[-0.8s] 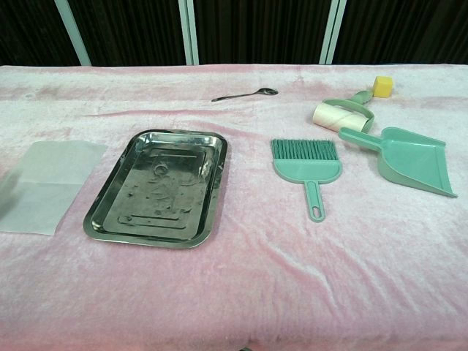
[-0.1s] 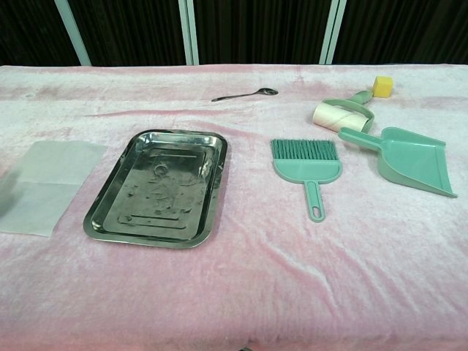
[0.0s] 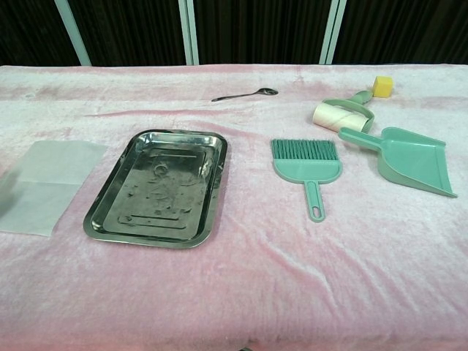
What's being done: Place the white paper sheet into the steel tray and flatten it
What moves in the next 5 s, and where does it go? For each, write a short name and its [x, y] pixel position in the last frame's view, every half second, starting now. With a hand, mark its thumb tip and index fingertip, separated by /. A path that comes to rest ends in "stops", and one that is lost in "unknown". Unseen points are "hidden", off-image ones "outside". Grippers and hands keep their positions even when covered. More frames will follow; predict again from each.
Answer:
white paper sheet: [42, 186] [48, 142] [66, 98] [125, 62] [145, 75] [143, 132] [156, 155] [165, 158] [167, 157] [172, 161] [173, 165]
five-fingered robot hand: outside outside [41, 49]/[40, 45] [87, 3]/[88, 2] [96, 29]/[94, 25] [79, 104]/[81, 100] [95, 134]/[96, 130] [111, 147]/[112, 144] [110, 149]/[112, 146] [110, 154]/[111, 151] [111, 163]/[110, 159]

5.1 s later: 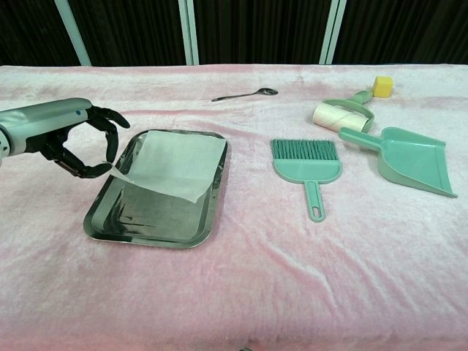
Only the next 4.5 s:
white paper sheet: [173, 166] [170, 168] [170, 170] [167, 179] [167, 181] [167, 181] [167, 181] [167, 181] [166, 184] [165, 185]
five-fingered robot hand: [111, 165]/[110, 161] [111, 173]/[115, 163] [112, 182]/[129, 155] [94, 174]/[120, 139] [130, 161]/[159, 125] [158, 162]/[184, 127] [171, 168]/[194, 133] [178, 178]/[202, 143] [179, 185]/[203, 150] [178, 186]/[203, 151]

